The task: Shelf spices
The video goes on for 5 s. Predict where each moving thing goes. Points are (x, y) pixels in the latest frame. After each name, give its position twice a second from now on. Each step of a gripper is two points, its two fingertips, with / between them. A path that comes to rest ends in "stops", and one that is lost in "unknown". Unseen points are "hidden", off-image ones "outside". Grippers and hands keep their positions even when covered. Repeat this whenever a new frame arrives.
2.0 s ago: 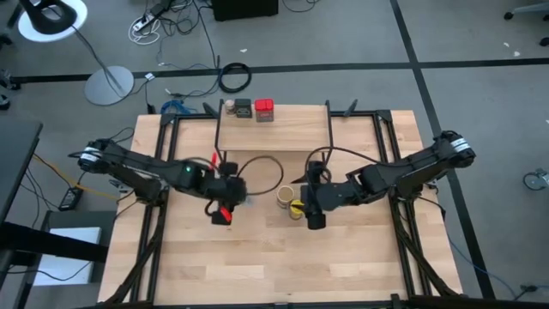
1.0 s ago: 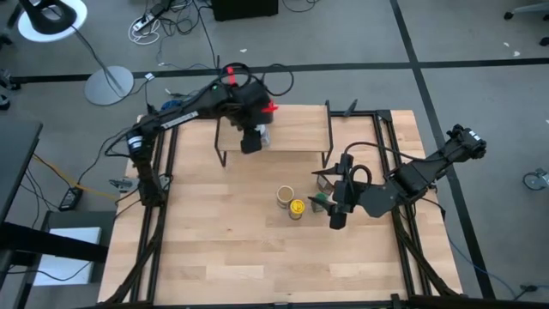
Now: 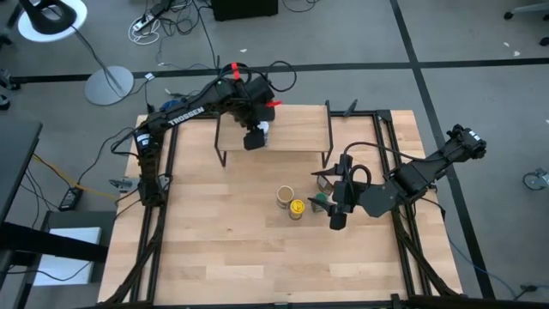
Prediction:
white-capped spice bottle: (262, 132) (262, 132) (262, 132) (264, 132) (265, 132) (275, 131) (280, 130) (280, 130) (280, 130) (280, 127) (283, 121)
robot's left gripper: (261, 124)/(262, 137) (263, 114)/(265, 131) (252, 113)/(254, 119) (250, 135)/(250, 135) (255, 133)/(255, 133) (267, 131)/(267, 131) (271, 125)/(271, 125) (255, 109)/(255, 109) (225, 103)/(225, 103) (211, 112)/(211, 112) (213, 122)/(213, 122)
robot's right gripper: (309, 198)/(312, 175) (309, 198)/(312, 175) (308, 200)/(311, 177) (308, 203)/(310, 179) (308, 203)/(310, 180) (308, 203)/(310, 180) (301, 190)/(305, 168) (284, 170)/(284, 169) (276, 150)/(276, 149) (276, 141)/(276, 141) (280, 131)/(280, 131)

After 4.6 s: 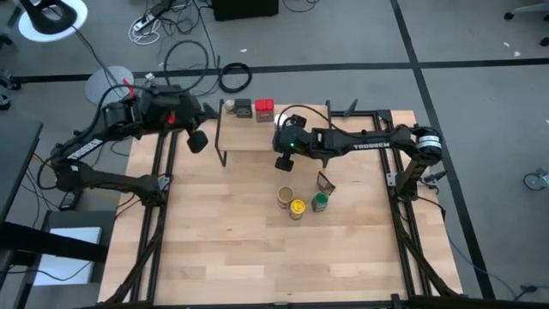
white-capped spice bottle: (280, 126) (284, 119) (287, 112) (287, 112) (287, 111) stops
robot's left gripper: (211, 115)/(211, 115) (216, 126)/(216, 126) (226, 133)/(226, 133) stops
robot's right gripper: (277, 139)/(277, 139) (280, 129)/(280, 129) (283, 123)/(283, 123) (287, 132)/(287, 132) (297, 119)/(297, 119) (294, 111)/(294, 111) (294, 111)/(294, 111) (288, 125)/(288, 125) (285, 122)/(285, 122) (288, 120)/(288, 120) (289, 119)/(289, 119)

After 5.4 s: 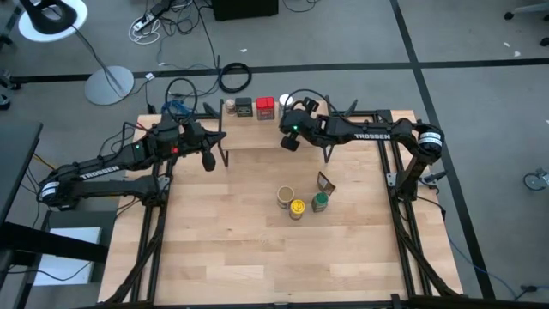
robot's left gripper: (226, 134)/(226, 134) (226, 134)/(226, 134) (226, 134)/(226, 134) (226, 134)/(226, 134) (226, 134)/(226, 134) (227, 131)/(227, 131) (248, 142)/(248, 142) (259, 156)/(259, 156) stops
robot's right gripper: (289, 118)/(289, 118) (283, 117)/(283, 117) (282, 114)/(282, 114) (274, 113)/(274, 113) (271, 150)/(271, 150) (329, 158)/(329, 158) (322, 170)/(322, 170) (346, 152)/(346, 152) (353, 154)/(353, 154) (320, 178)/(320, 178) (309, 205)/(309, 203)

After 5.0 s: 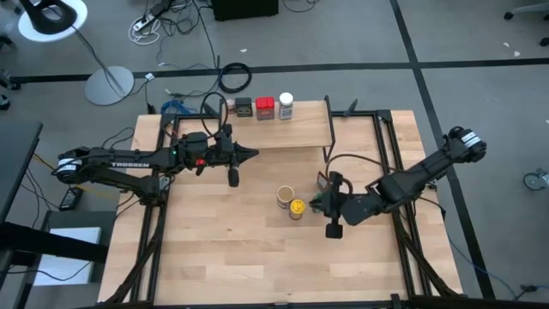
robot's right gripper: (309, 205)/(309, 203) (302, 221)/(302, 204) (297, 218)/(299, 200) (296, 215)/(299, 197) (296, 216)/(299, 198) (299, 210)/(302, 192) (323, 210)/(324, 191) stops

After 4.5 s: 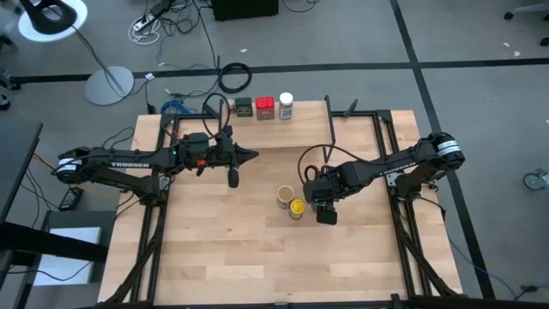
green-capped spice jar: (318, 203) (318, 203) (317, 204) (312, 187) (304, 158) (306, 126) (304, 118) stops
robot's right gripper: (318, 209)/(320, 191) (320, 209)/(322, 193) (319, 208)/(320, 197) (318, 205)/(319, 194) (308, 168)/(311, 156) (310, 123)/(314, 113) (304, 118)/(306, 108) (304, 119)/(307, 107) (303, 118)/(306, 107) (302, 123)/(303, 111) (304, 128)/(304, 125)

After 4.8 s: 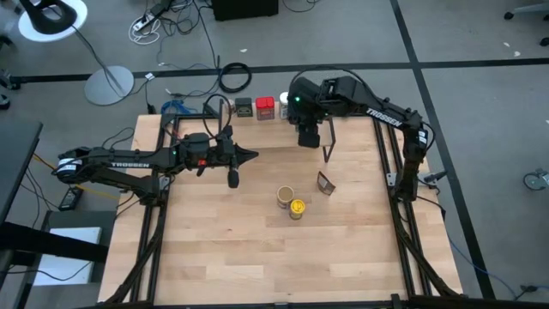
robot's left gripper: (258, 154)/(258, 154) (258, 154)/(258, 154) (258, 155)/(258, 155) (258, 155)/(258, 155) (258, 155)/(258, 155) (258, 155)/(258, 155) (258, 155)/(258, 155) (258, 155)/(258, 155) (258, 155)/(258, 155) (258, 156)/(258, 156) (255, 142)/(259, 153)
robot's right gripper: (299, 128)/(300, 117) (306, 125)/(306, 125) (305, 130)/(305, 130) (300, 129)/(300, 129) (300, 126)/(300, 126) (302, 122)/(302, 122) (305, 119)/(305, 119) (302, 127)/(302, 127) (302, 125)/(302, 125) (316, 109)/(316, 109) (342, 121)/(342, 121)

